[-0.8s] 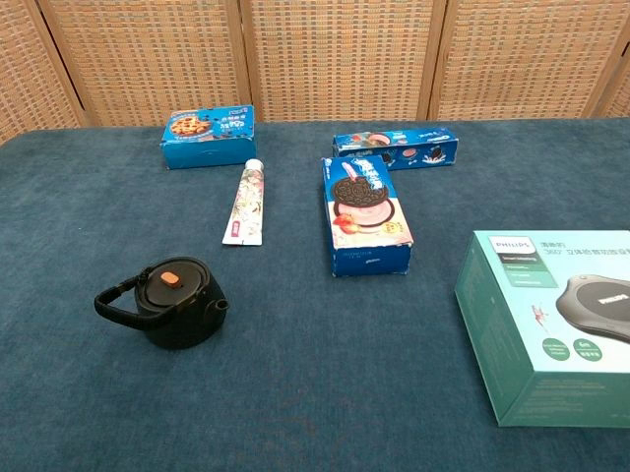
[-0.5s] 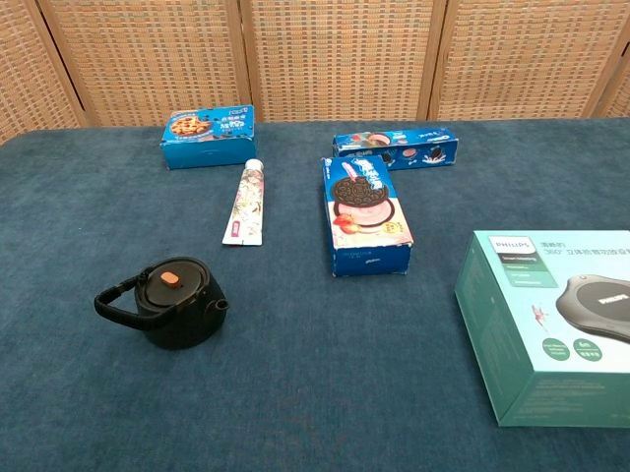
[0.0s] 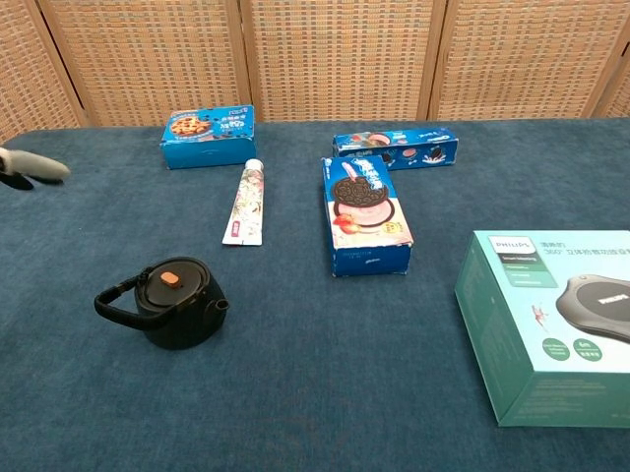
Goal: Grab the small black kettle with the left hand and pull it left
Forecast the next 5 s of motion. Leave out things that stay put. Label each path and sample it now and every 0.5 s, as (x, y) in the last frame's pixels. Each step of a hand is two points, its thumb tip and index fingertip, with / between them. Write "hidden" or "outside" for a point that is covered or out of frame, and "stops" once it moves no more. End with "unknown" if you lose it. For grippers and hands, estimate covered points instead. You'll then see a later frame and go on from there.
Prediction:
small black kettle: (171, 304) (171, 304) (171, 304) (170, 306) (169, 307) (168, 306) (164, 306) (155, 314) (123, 326) (89, 310) (69, 281)
left robot hand: (0, 280)/(69, 173) (78, 358)/(154, 276) (88, 378)/(156, 302) (87, 404)/(156, 326) (86, 423)/(155, 347) (85, 425)/(147, 360) (85, 410)/(123, 360) (85, 394)/(67, 348) (93, 364)/(42, 311) (93, 328)/(8, 266) (82, 267)/(0, 244)

